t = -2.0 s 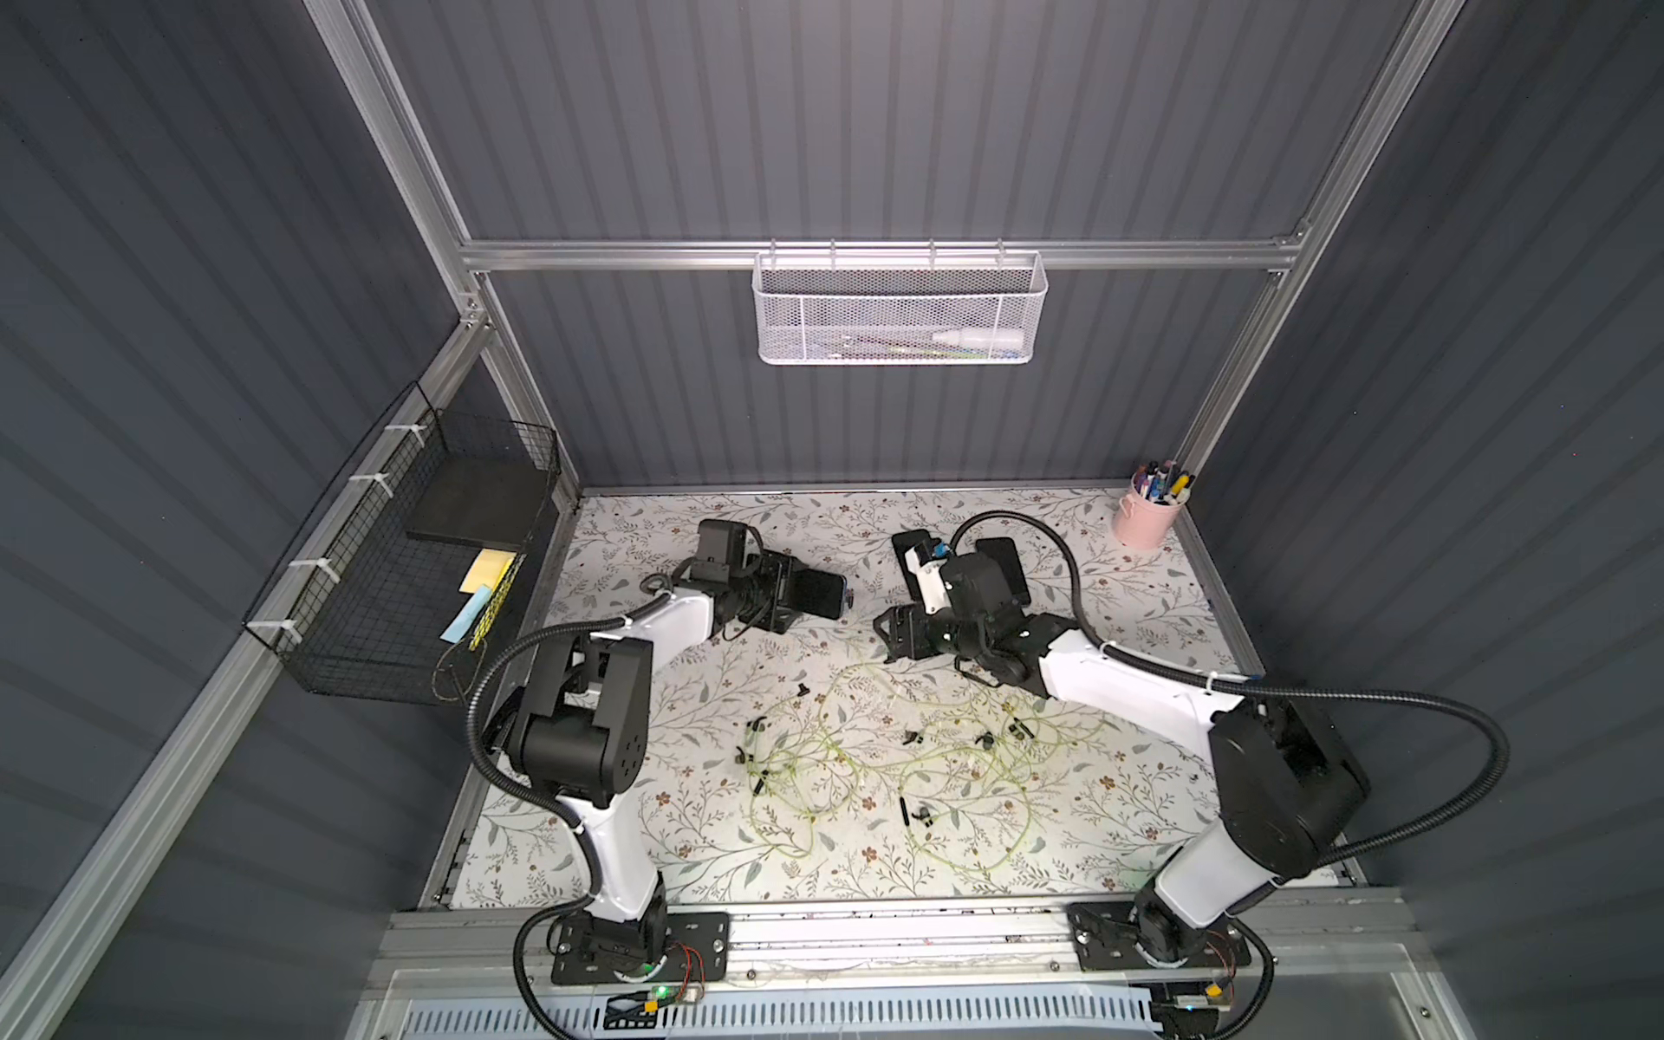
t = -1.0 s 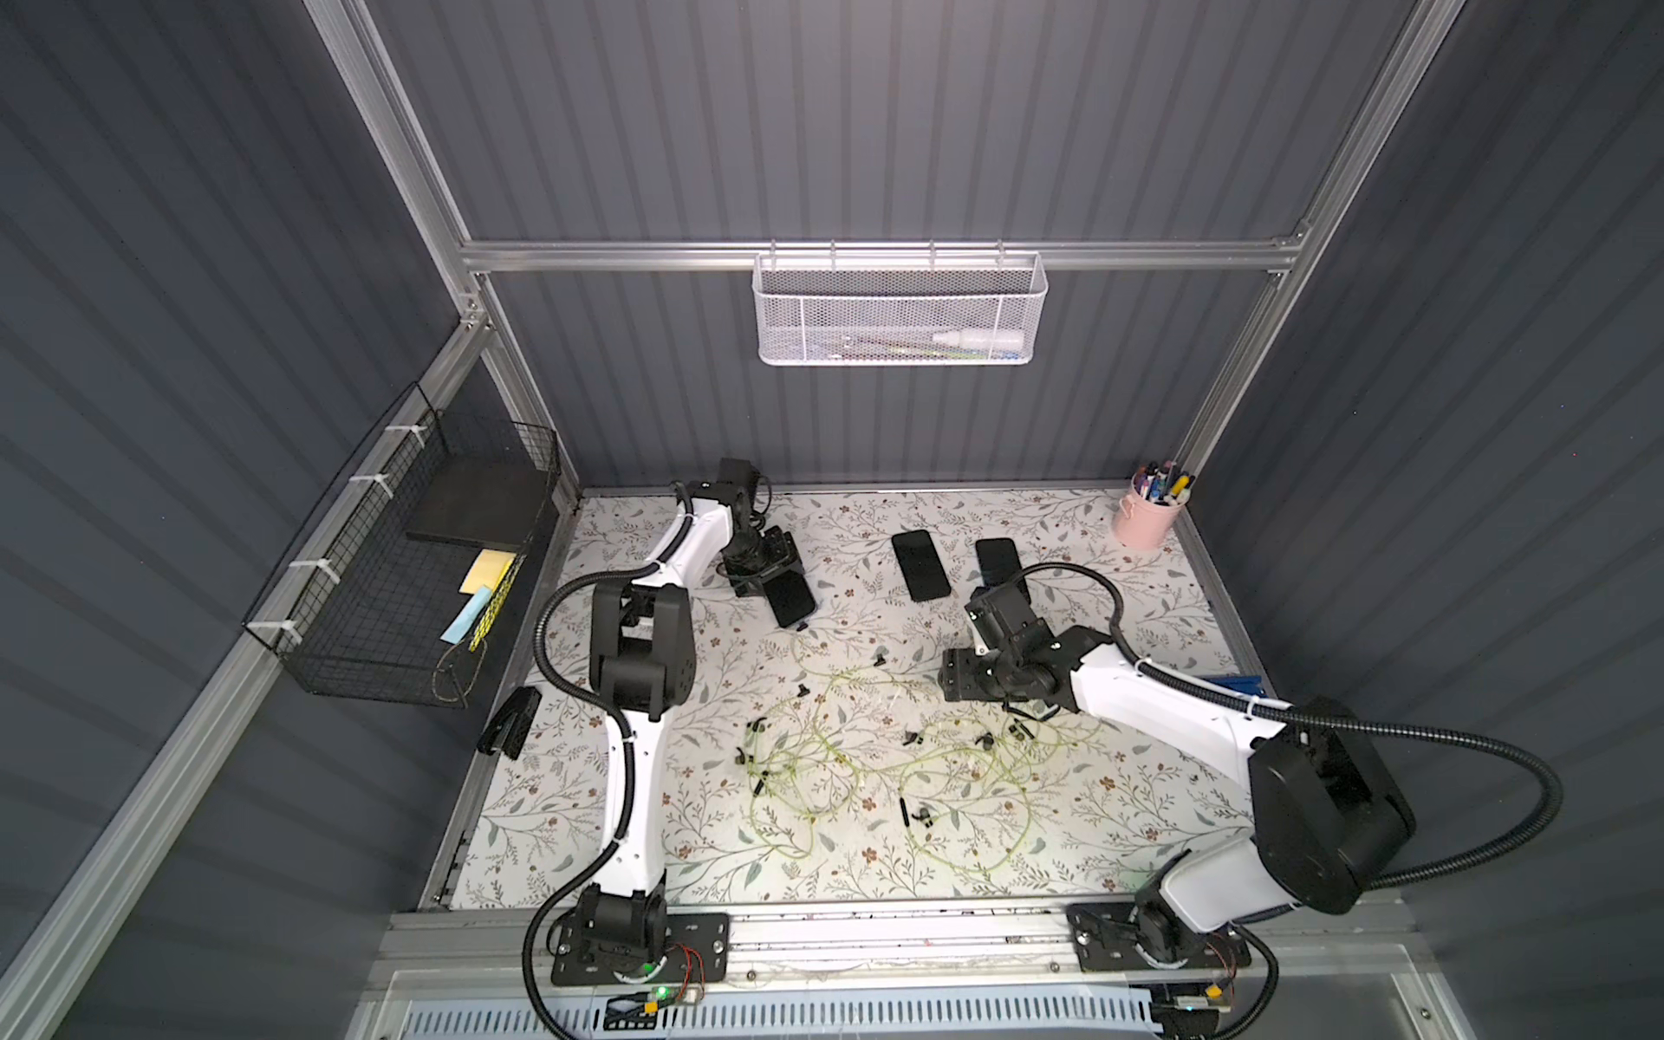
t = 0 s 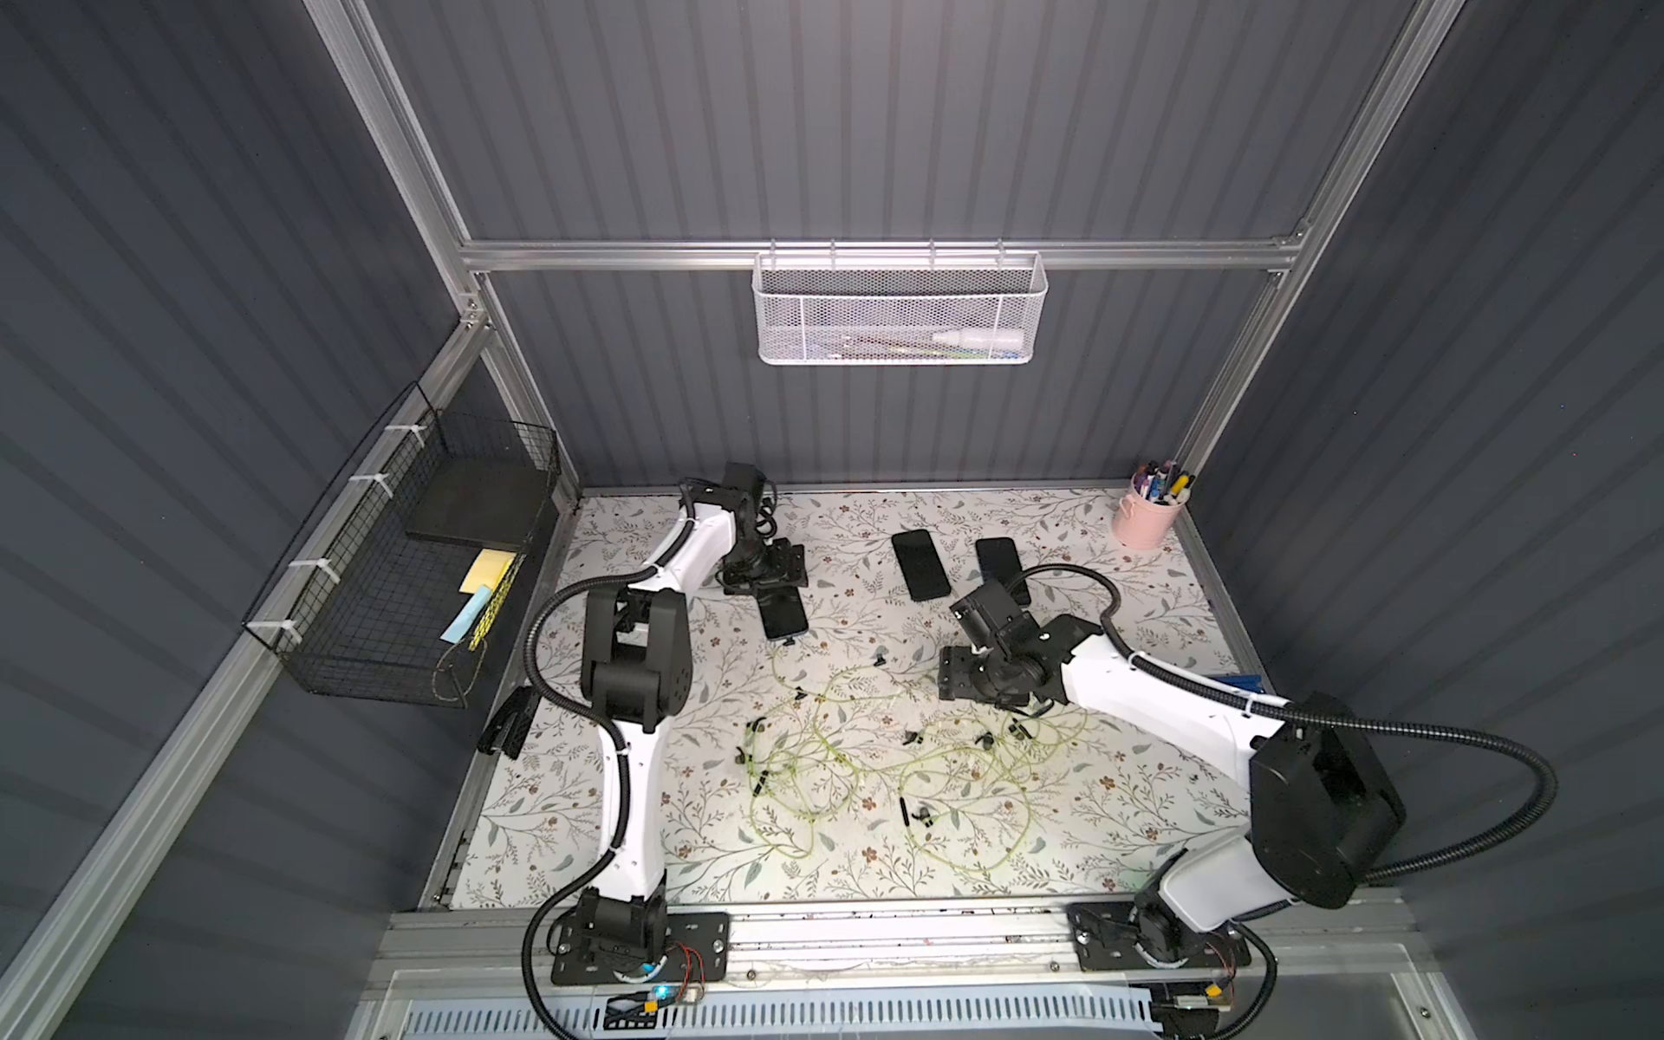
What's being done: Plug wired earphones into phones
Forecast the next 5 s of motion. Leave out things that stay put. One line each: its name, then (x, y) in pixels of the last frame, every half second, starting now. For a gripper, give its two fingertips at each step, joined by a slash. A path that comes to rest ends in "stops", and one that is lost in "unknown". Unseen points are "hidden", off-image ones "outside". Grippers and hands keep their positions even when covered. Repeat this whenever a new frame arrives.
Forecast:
robot's left gripper: (762, 591)/(808, 584) (855, 645)/(887, 660) (848, 656)/(871, 673) (861, 674)/(863, 676) (876, 675)/(877, 676) (874, 668)/(875, 668) (878, 670)/(879, 670) (879, 670)/(880, 670) (880, 670)/(881, 670) (880, 671)/(882, 671) (861, 659)/(894, 666)
robot's right gripper: (939, 675)/(984, 678) (971, 674)/(1017, 681) (976, 680)/(1021, 687) (971, 677)/(1015, 685) (934, 660)/(968, 674) (913, 657)/(937, 671) (885, 644)/(898, 652) (881, 643)/(891, 649) stops

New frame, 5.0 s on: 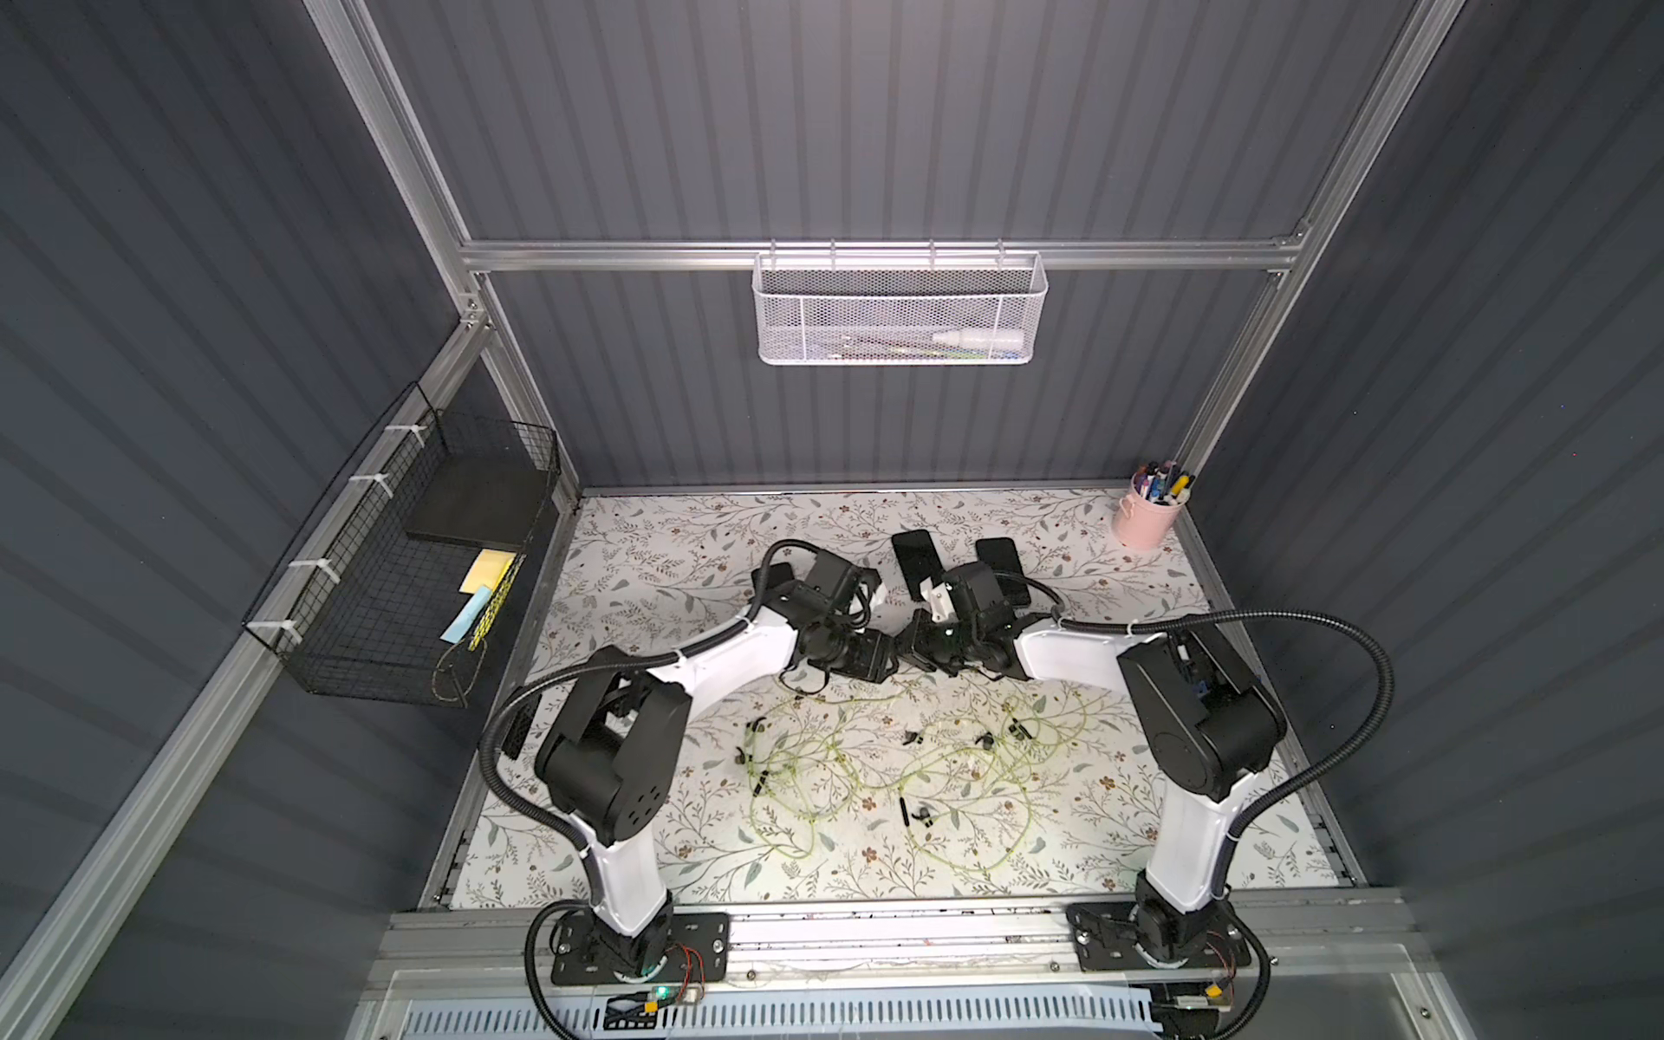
robot's left gripper: (861, 659)/(894, 666) (863, 600)/(879, 591) (873, 604)/(882, 598) (887, 614)/(891, 611) (887, 613)/(891, 610) (888, 613)/(890, 611) (891, 608)/(891, 607) (894, 605)/(894, 605) (896, 610)/(897, 609) (887, 625)/(904, 607) (840, 578)/(873, 551)
robot's right gripper: (887, 642)/(888, 643) (903, 628)/(904, 629) (904, 620)/(905, 621) (903, 613)/(904, 614) (899, 616)/(900, 617) (894, 618)/(894, 619) (893, 607)/(896, 614) (896, 607)/(898, 610) (899, 612)/(900, 614) (900, 612)/(901, 613) (952, 571)/(954, 572)

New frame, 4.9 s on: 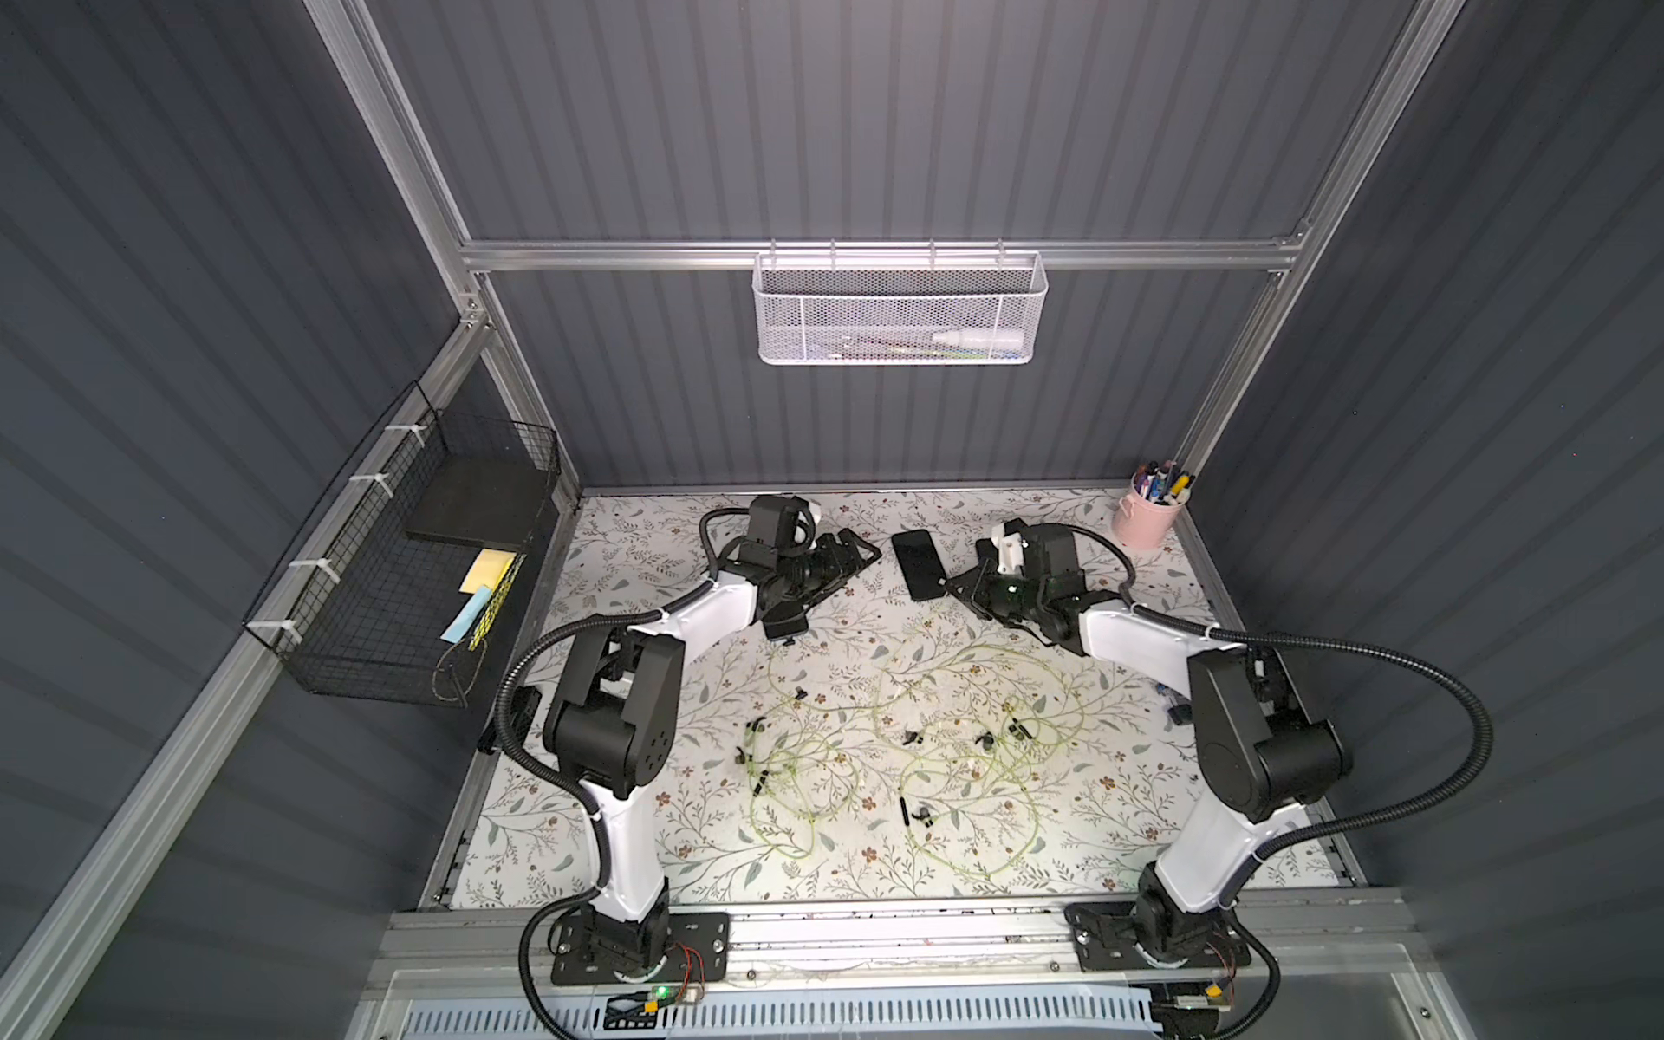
black smartphone: (920, 564) (919, 564) (918, 564) (907, 559) (905, 556) (907, 558) (900, 567) (867, 602) (859, 617) stops
robot's left gripper: (849, 580)/(881, 555) (824, 595)/(860, 566) (829, 586)/(869, 559) (829, 575)/(875, 558) (851, 559)/(902, 561) (878, 551)/(925, 571) (873, 560)/(909, 575) (842, 603)/(880, 617) (836, 606)/(887, 626) (834, 612)/(881, 631) (831, 616)/(869, 631)
robot's right gripper: (947, 581)/(949, 582) (954, 565)/(956, 566) (947, 569)/(949, 570) (914, 584)/(916, 585) (907, 617)/(909, 618) (937, 627)/(939, 627) (948, 633)/(950, 634) (954, 640)/(956, 641) (959, 644)/(961, 645) (963, 651)/(965, 652) (965, 657)/(967, 658)

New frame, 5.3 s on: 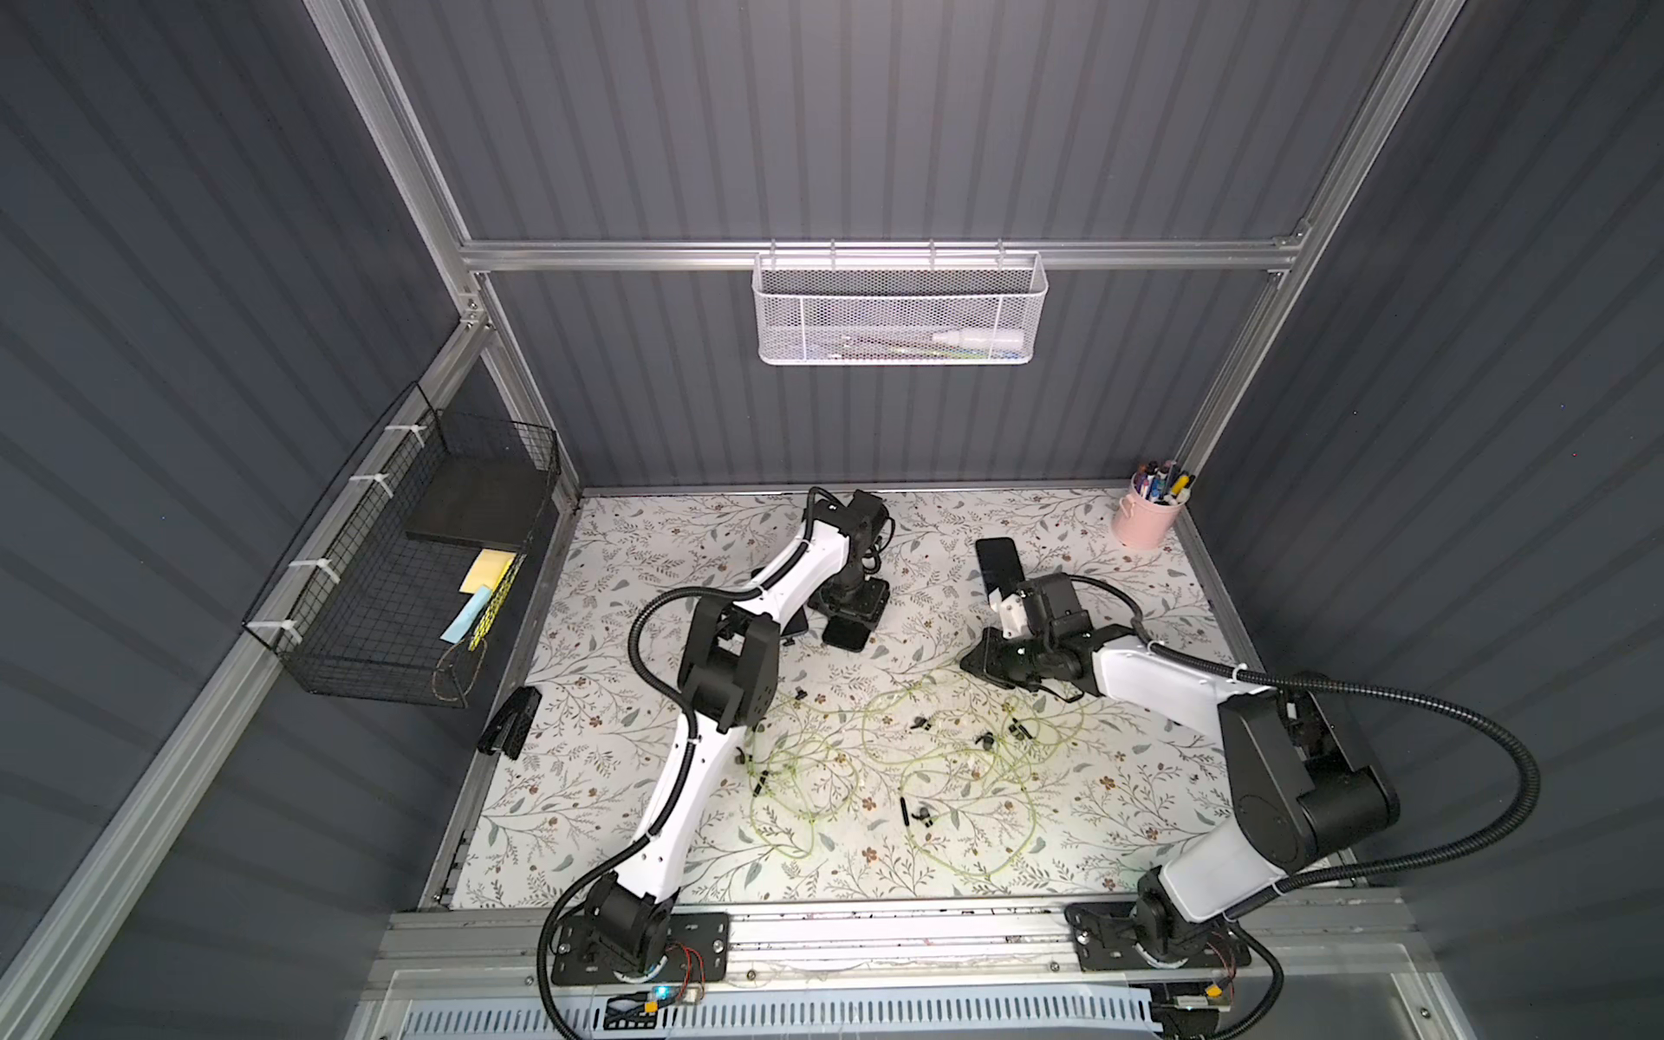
black smartphone: (855, 614) (844, 601) (843, 588) (836, 601) (818, 613) stops
robot's left gripper: (831, 617)/(869, 628) (819, 615)/(859, 614) (835, 591)/(872, 578) (841, 621)/(857, 581) (832, 627)/(830, 581) (829, 636)/(828, 591) stops
robot's right gripper: (962, 659)/(965, 660) (942, 653)/(945, 654) (934, 657)/(936, 657) (908, 648)/(910, 648) (879, 634)/(882, 633) (871, 628)/(874, 627) stops

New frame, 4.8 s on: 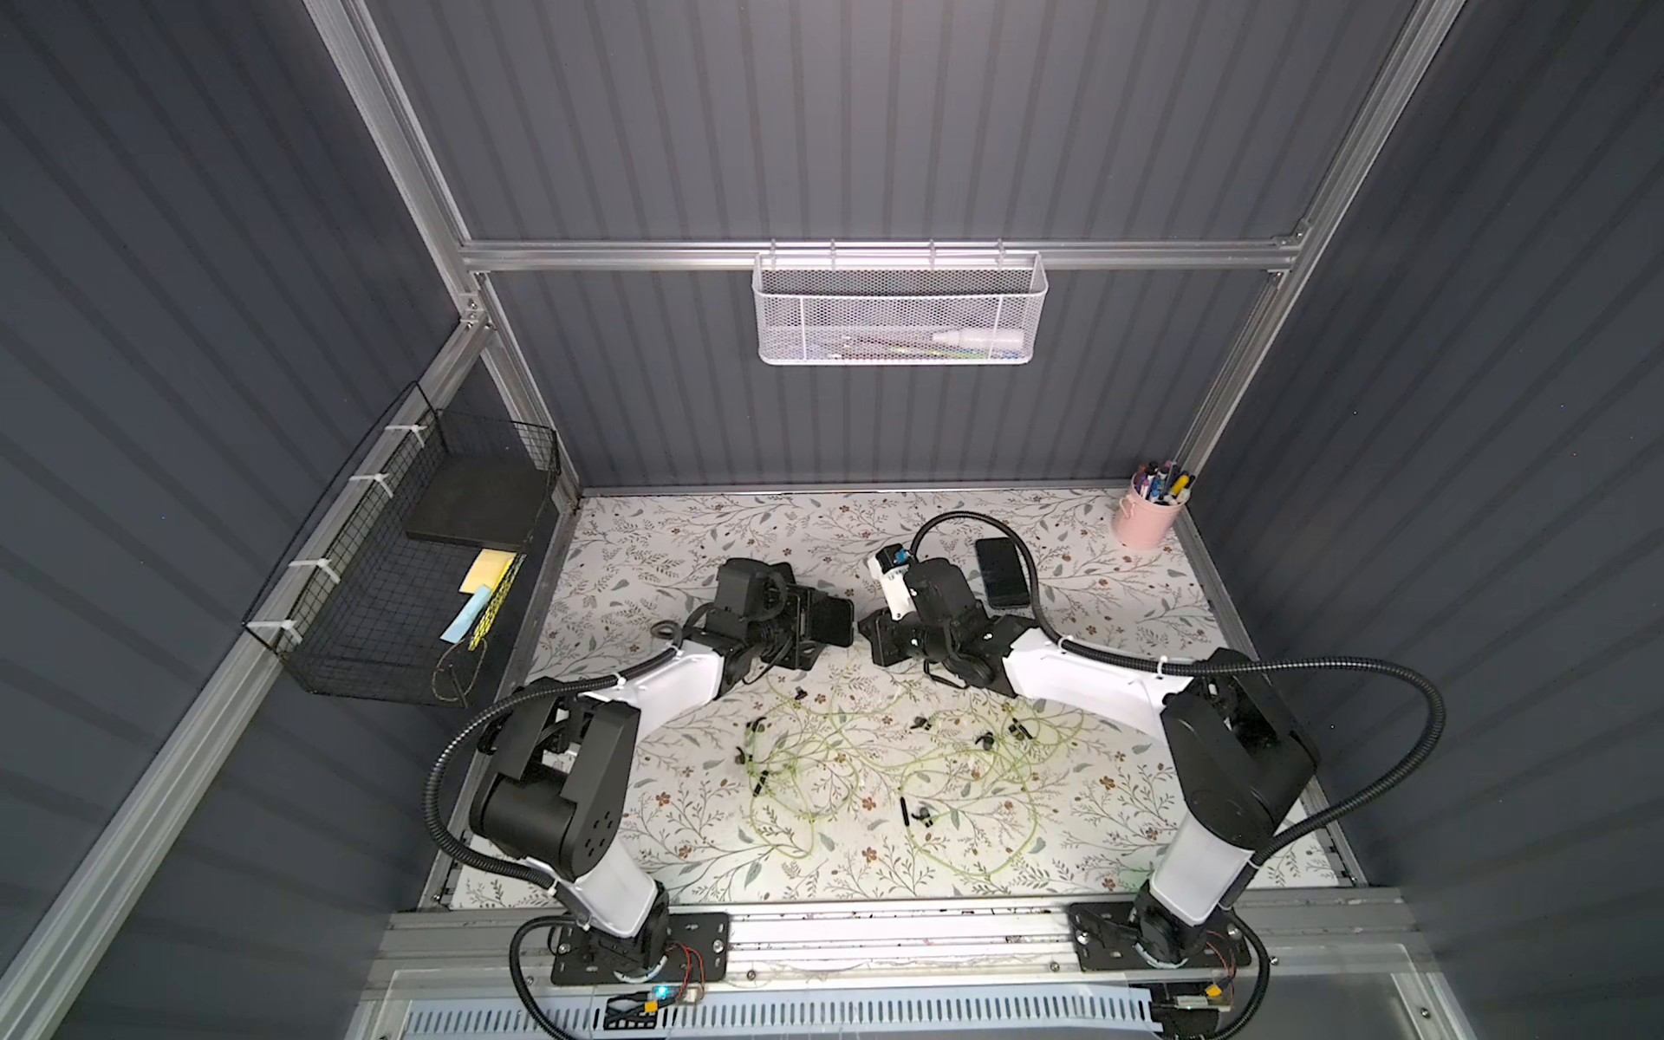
robot's right gripper: (861, 622)/(863, 621) (857, 623)/(859, 622) (855, 626)/(858, 625) (859, 624)/(862, 623) (861, 619)/(863, 618) (861, 616)/(863, 616) (860, 619)/(862, 618) (862, 616)/(864, 615) (876, 623)/(878, 622) (893, 608)/(895, 607) (885, 625)/(887, 624)

